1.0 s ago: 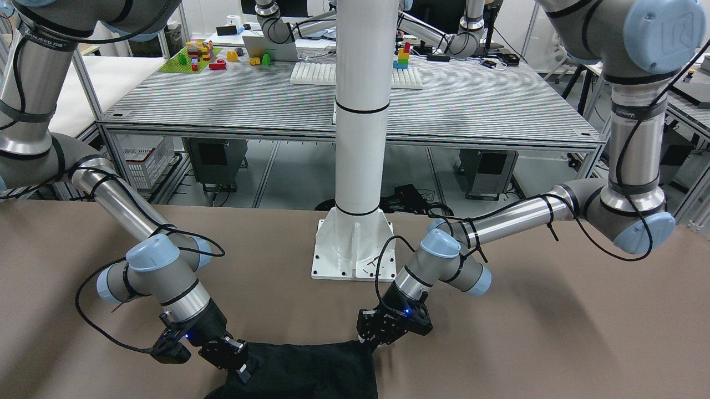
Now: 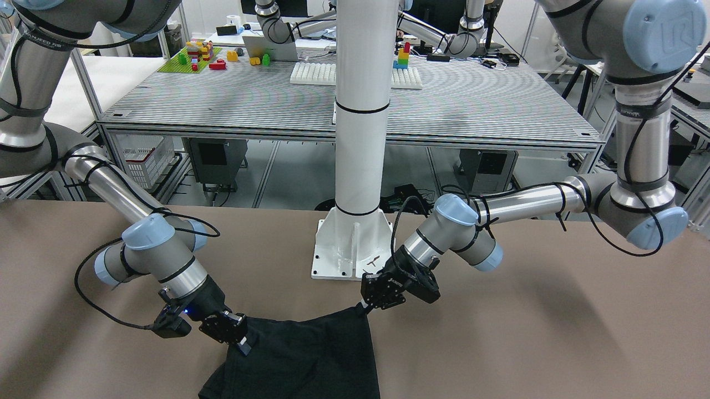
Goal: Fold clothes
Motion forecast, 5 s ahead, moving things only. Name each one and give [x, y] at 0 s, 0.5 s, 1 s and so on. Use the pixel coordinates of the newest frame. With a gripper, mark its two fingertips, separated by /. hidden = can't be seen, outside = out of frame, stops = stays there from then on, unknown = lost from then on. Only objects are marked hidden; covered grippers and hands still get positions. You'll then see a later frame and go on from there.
black garment: [301, 364] [303, 348] [304, 343] [299, 356] [288, 369] [277, 381] [270, 390] stops
left gripper: [247, 348]/[243, 352] [262, 305]/[258, 309] [264, 291]/[260, 296] [251, 320]/[246, 325] outside outside outside outside [256, 391]/[231, 395] outside outside
right gripper: [362, 307]/[366, 311] [360, 287]/[365, 292] [361, 283]/[366, 288] [365, 301]/[369, 307] outside outside outside outside outside outside outside

